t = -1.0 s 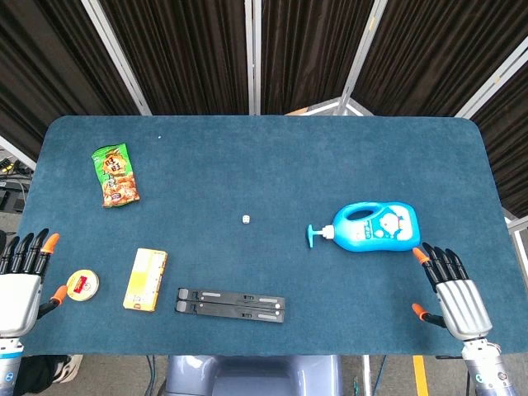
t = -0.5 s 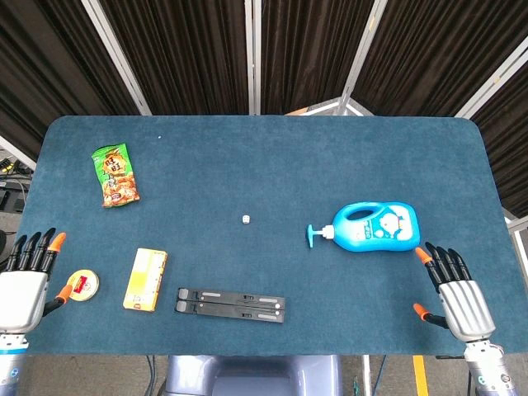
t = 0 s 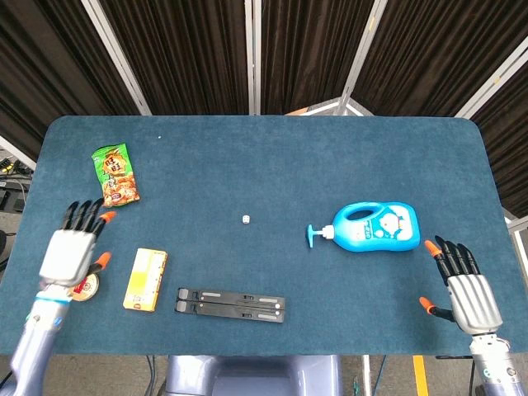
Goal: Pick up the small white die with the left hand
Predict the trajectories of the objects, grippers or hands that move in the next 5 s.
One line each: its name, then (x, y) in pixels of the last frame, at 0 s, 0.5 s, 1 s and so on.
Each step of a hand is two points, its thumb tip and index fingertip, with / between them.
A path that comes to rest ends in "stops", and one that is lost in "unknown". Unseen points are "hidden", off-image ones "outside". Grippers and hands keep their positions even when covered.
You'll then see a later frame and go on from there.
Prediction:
small white die: (246, 219) (246, 219) (246, 219) (246, 219) (246, 219) (246, 219) hidden hidden (212, 224) (219, 233) (256, 279)
left robot hand: (108, 254)/(114, 214) (182, 217)/(191, 186) (221, 220)/(230, 191) (241, 223)/(249, 200) (243, 224)/(251, 204) (244, 224)/(252, 206) (246, 224)/(253, 209) (243, 220)/(249, 207) (221, 225)/(230, 211) (205, 230)/(217, 203) (179, 241)/(191, 201)
right robot hand: (421, 299)/(427, 242) (436, 291)/(447, 233) (441, 290)/(455, 232) (439, 291)/(453, 233) (438, 292)/(451, 233) (437, 292)/(450, 233) (437, 292)/(450, 233) (436, 292)/(451, 233) (435, 294)/(448, 236) (432, 298)/(444, 240) (428, 301)/(438, 243)

